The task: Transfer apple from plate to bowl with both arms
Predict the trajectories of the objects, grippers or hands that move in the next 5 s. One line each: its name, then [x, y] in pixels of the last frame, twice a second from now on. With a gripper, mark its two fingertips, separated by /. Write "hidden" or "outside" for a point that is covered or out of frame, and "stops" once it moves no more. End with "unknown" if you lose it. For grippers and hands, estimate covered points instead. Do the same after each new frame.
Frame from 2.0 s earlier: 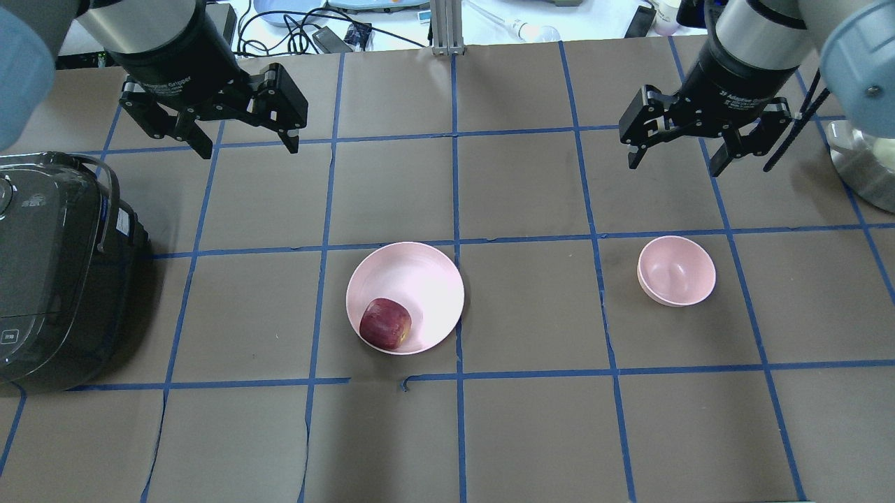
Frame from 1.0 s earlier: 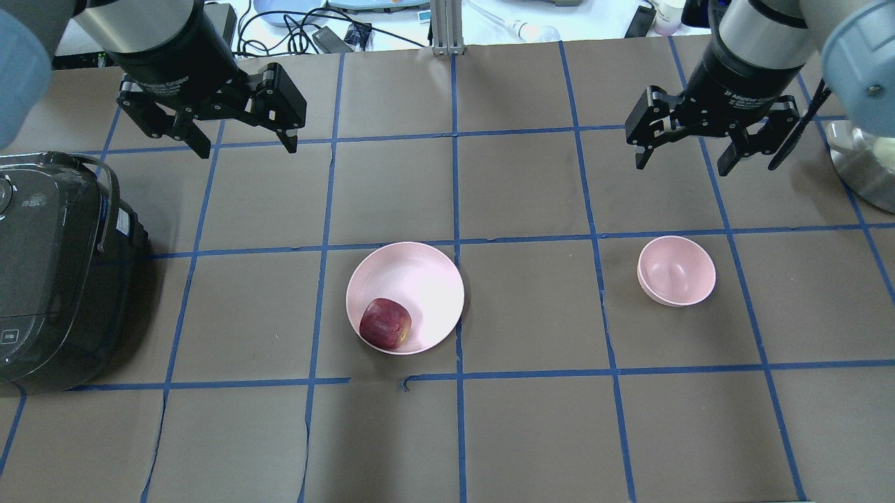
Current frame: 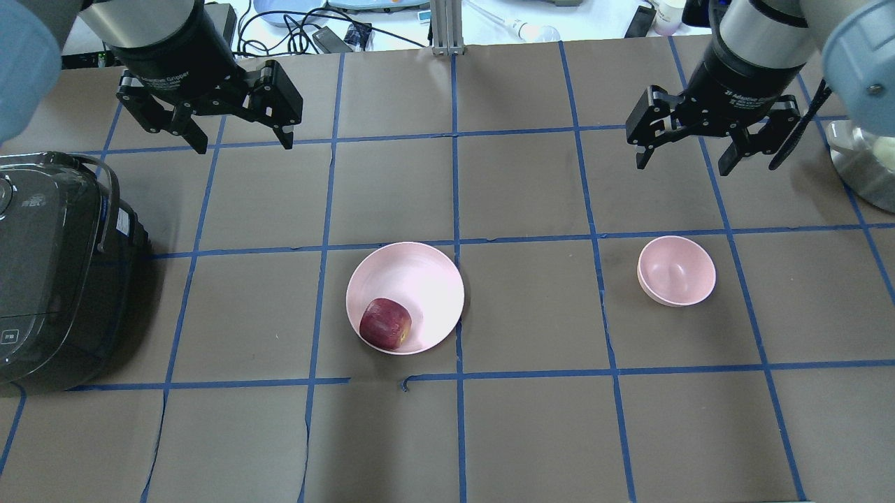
red apple: [385, 323] [385, 323] [385, 323] [385, 323] [385, 323] [385, 323] [385, 323] [387, 325] [388, 320] [391, 282] [394, 243]
small pink bowl: [677, 271] [677, 271] [677, 271] [677, 271] [677, 271] [677, 271] [677, 271] [677, 271] [674, 270] [642, 256] [609, 241]
robot's left gripper: [209, 147]/[287, 143] [220, 154]/[296, 149] [227, 161]/[302, 160] [229, 163]/[304, 163] [287, 201]/[355, 211] [339, 268]/[397, 283] [359, 316]/[409, 335] [366, 314]/[409, 333] [367, 308]/[409, 327] [373, 292]/[411, 306] [373, 238]/[417, 242]
robot's right gripper: [643, 162]/[717, 169] [642, 166]/[717, 172] [641, 166]/[716, 172] [641, 165]/[716, 172] [651, 167]/[722, 174] [710, 185]/[771, 187] [695, 229]/[748, 229] [678, 260]/[727, 260] [684, 267]/[712, 267] [697, 260]/[700, 260] [648, 244]/[650, 245]

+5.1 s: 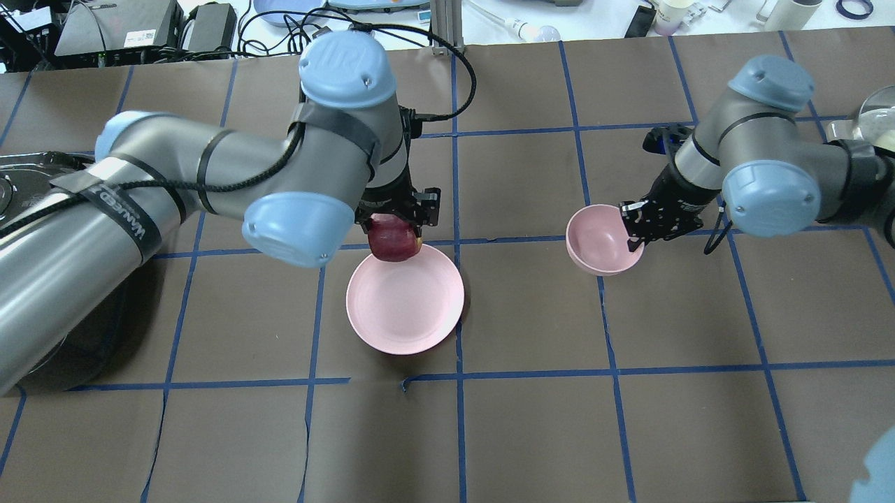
red apple: [394, 236] [400, 234] [407, 232] [469, 243] [529, 254] [543, 275] [542, 280] [542, 277] [543, 273] stops
small pink bowl: [604, 239] [572, 257] [540, 274] stops
robot's left gripper: [371, 231]/[416, 233] [372, 224]/[419, 220] [383, 232]/[429, 224] [420, 244]/[465, 231] [503, 258]/[541, 236] [519, 279]/[556, 259] [515, 286]/[551, 267] [519, 279]/[555, 261] [502, 253]/[552, 230] [444, 212]/[503, 195] [340, 194]/[412, 187]
robot's right gripper: [635, 245]/[637, 246] [574, 264]/[576, 264] [567, 274]/[575, 275] [585, 225]/[629, 226] [666, 183]/[726, 182] [683, 182]/[744, 182] [683, 182]/[744, 183] [685, 180]/[746, 180] [688, 171]/[751, 171] [681, 144]/[746, 142] [632, 136]/[702, 133]

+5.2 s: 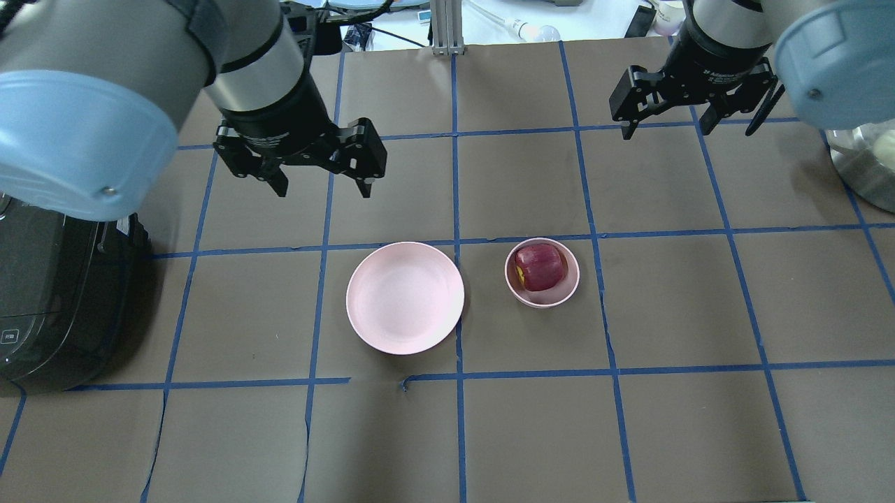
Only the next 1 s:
robot's left gripper: [288, 190]/[364, 190] [228, 158]/[303, 160] [222, 149]/[297, 150]

